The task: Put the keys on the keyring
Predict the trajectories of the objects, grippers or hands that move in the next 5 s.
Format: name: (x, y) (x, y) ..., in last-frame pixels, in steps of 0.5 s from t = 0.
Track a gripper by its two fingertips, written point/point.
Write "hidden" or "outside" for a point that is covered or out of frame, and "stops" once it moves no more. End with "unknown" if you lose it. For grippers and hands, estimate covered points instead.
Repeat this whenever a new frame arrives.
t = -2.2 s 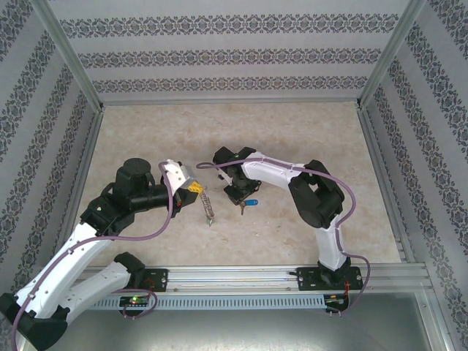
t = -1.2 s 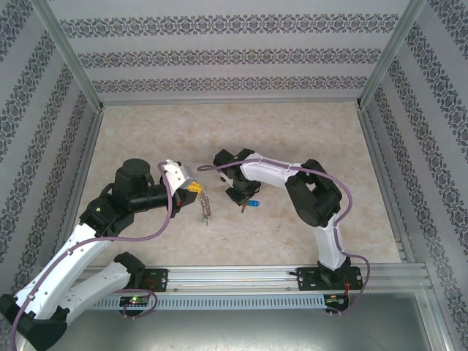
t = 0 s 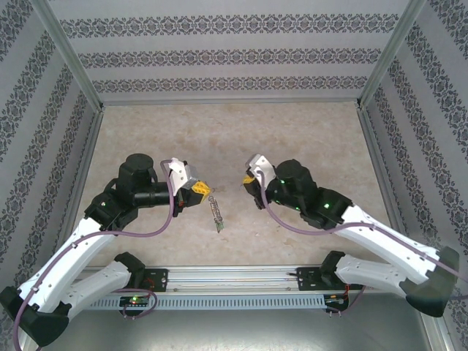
key with blue tag: hidden hidden (234, 194) (229, 201) (223, 199) stops
robot's right gripper: (244, 181)/(244, 180) (237, 181)/(238, 181) (235, 190)/(235, 189) (230, 195)/(231, 195) (224, 195)/(224, 194) (222, 195)/(222, 194) stops

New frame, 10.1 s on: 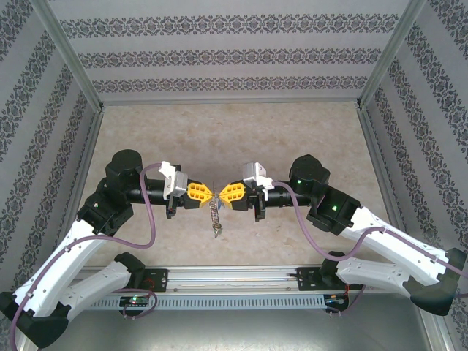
key with green tag: (217, 232) (216, 233) (217, 233) (217, 233) (217, 233) (217, 233) (216, 234) (217, 235) (216, 235) (217, 235) (223, 224)
robot's right gripper: (220, 198)/(220, 197) (220, 196)/(220, 195) (220, 196)/(220, 195) (220, 196)/(220, 195) (219, 196)/(219, 195) (218, 197)/(218, 196) (217, 196)/(217, 196) (214, 195)/(214, 195) (214, 197)/(214, 192) (223, 199)/(224, 185) (220, 201)/(221, 189)

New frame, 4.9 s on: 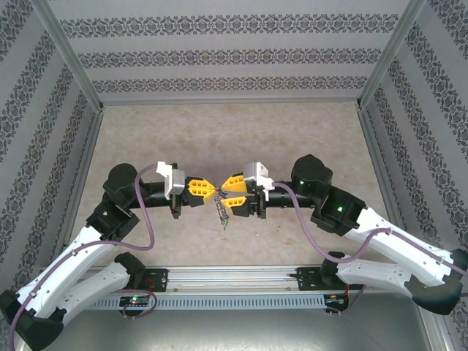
key with green tag: (224, 222) (219, 229) (214, 235) (214, 227) (213, 237) (225, 220) (219, 224) (220, 227) (221, 225) (224, 222) (218, 229)
robot's right gripper: (221, 202)/(222, 189) (219, 198)/(220, 187) (219, 194)/(221, 183) (218, 198)/(219, 189) (217, 195)/(217, 195) (221, 193)/(221, 192) (220, 196)/(220, 195) (219, 198)/(219, 197) (221, 198)/(222, 194) (222, 192)/(222, 191) (222, 194)/(222, 191)

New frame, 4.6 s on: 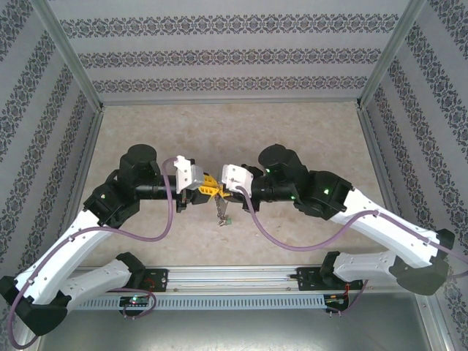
key with green tag: (224, 222) (216, 231) (221, 229) (221, 223) (221, 220) (220, 223) (221, 223) (223, 235) (223, 227) (218, 227) (212, 226)

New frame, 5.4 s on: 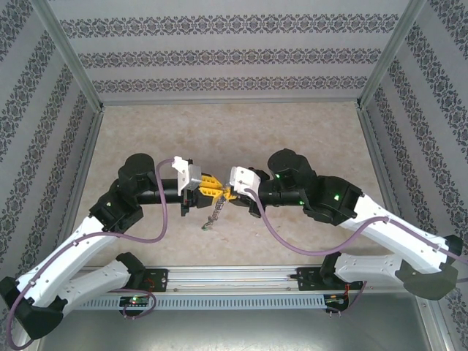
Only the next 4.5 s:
key with blue tag: (222, 197) (222, 200) (221, 204) (223, 203) (224, 197) (226, 187) stops
key with green tag: (208, 225) (215, 221) (226, 230) (212, 229) (221, 227) (221, 227) (218, 228) (224, 230) (225, 230) (224, 222)

